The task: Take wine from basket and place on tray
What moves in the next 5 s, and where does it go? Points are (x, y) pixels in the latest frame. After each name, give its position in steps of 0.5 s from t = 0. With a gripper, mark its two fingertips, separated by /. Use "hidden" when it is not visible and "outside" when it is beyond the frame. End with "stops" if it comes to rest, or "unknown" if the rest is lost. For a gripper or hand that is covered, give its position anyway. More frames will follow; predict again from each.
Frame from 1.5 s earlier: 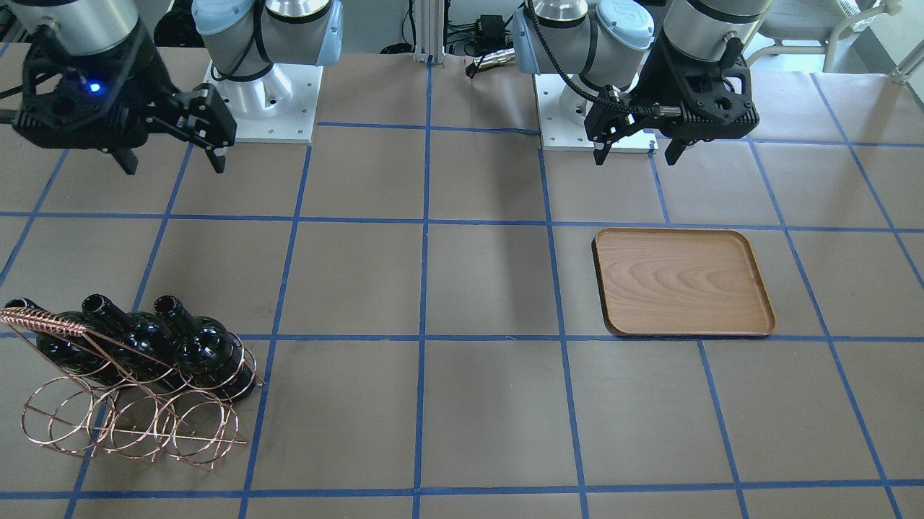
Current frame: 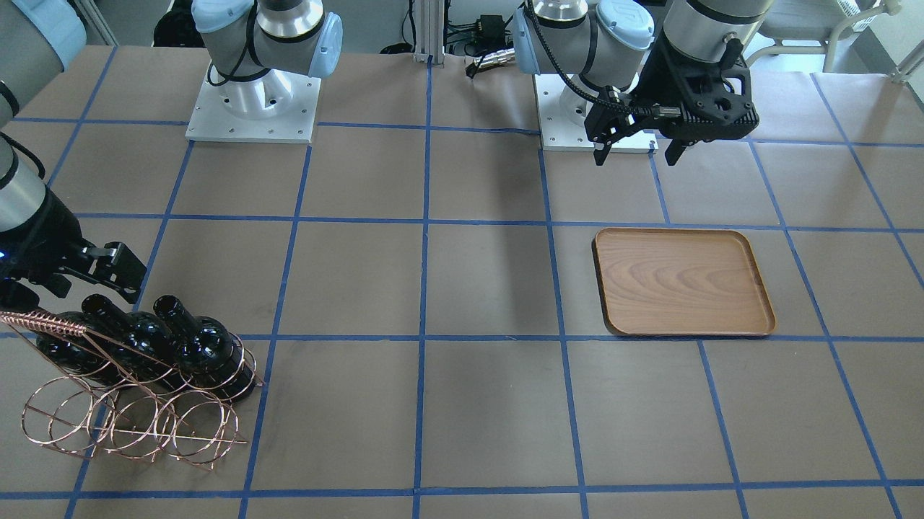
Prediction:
dark wine bottle: (143, 342) (143, 342) (143, 342) (143, 341) (143, 341) (193, 312) (282, 262) (371, 212) (418, 214) (453, 231) (488, 248)
robot's left gripper: (665, 161)/(600, 161) (665, 161)/(600, 162) (665, 161)/(600, 161) (665, 161)/(600, 161) (663, 161)/(599, 161) (663, 162)/(599, 162) (663, 162)/(599, 163) (667, 163)/(602, 164) (690, 165)/(627, 169) (696, 165)/(633, 170) (702, 171)/(640, 178)
robot's right gripper: (134, 299)/(69, 293) (134, 309)/(79, 304) (127, 315)/(86, 312) (128, 319)/(90, 317) (122, 320)/(97, 319) (86, 269)/(55, 268) (126, 157)/(94, 155) (356, 144)/(330, 142) (471, 188)/(449, 186) (498, 206)/(477, 203) (497, 212)/(476, 208)

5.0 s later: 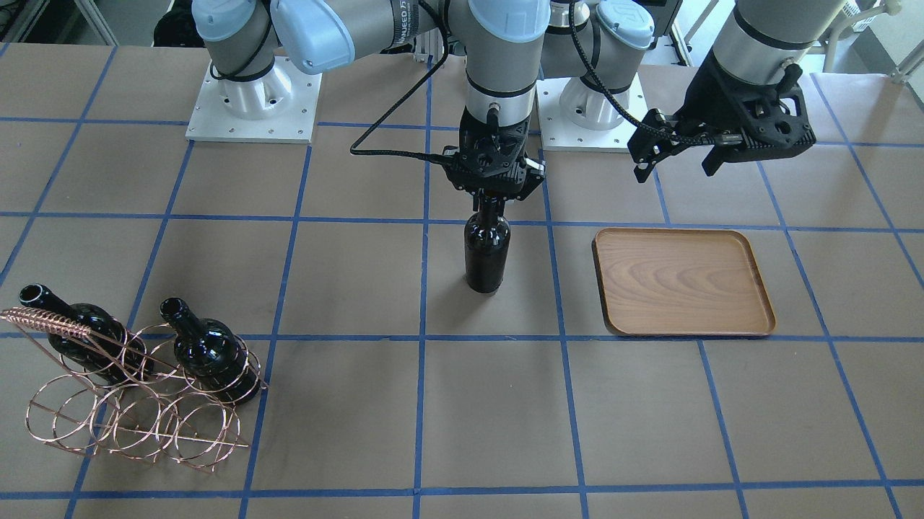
dark wine bottle: (488, 248) (491, 247) (491, 247) (491, 247) (491, 247) (491, 247) (491, 247) (491, 247) (491, 247) (489, 247) (540, 250)
robot's left gripper: (702, 171)/(640, 178) (700, 175)/(639, 182) (676, 174)/(614, 177) (595, 171)/(529, 164) (548, 190)/(485, 178) (533, 207)/(477, 196) (527, 216)/(478, 206) (517, 216)/(481, 208) (509, 214)/(483, 208) (507, 213)/(486, 208) (515, 211)/(495, 206)
robot's right gripper: (497, 212)/(476, 208) (524, 208)/(476, 202) (372, 204)/(297, 202) (227, 183)/(142, 184) (225, 179)/(140, 180) (231, 184)/(149, 186) (236, 181)/(153, 184) stops

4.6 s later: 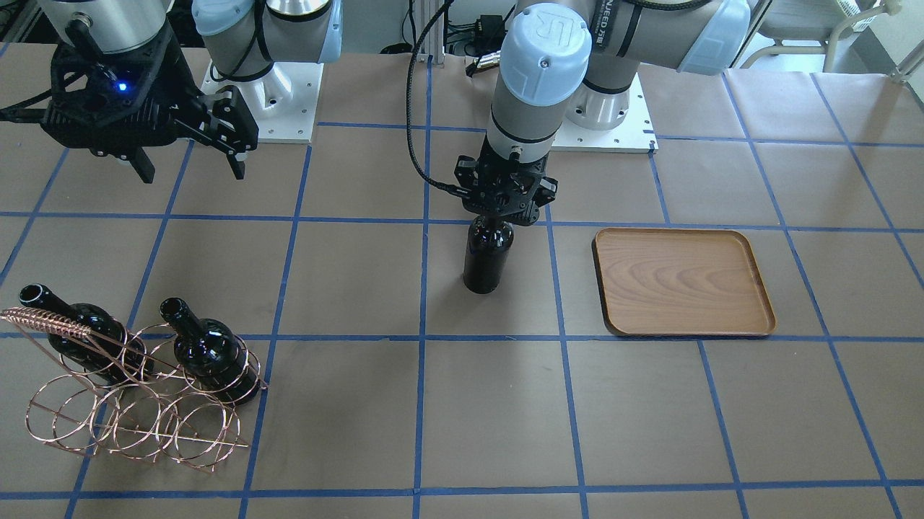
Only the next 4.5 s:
dark wine bottle: (488, 247) (550, 251) (613, 256) (673, 256) (710, 257) stops
robot's left gripper: (506, 213)/(486, 208) (522, 209)/(501, 205) (625, 209)/(602, 207) (732, 215)/(710, 214) (752, 219)/(732, 218) (755, 226)/(734, 225) (778, 217)/(727, 216) (776, 200)/(712, 201) (722, 188)/(653, 187) (678, 176)/(609, 170)
robot's right gripper: (238, 177)/(156, 180) (239, 177)/(157, 181) (246, 181)/(166, 186) (248, 182)/(168, 186) (249, 182)/(169, 187) (250, 184)/(170, 189) stops

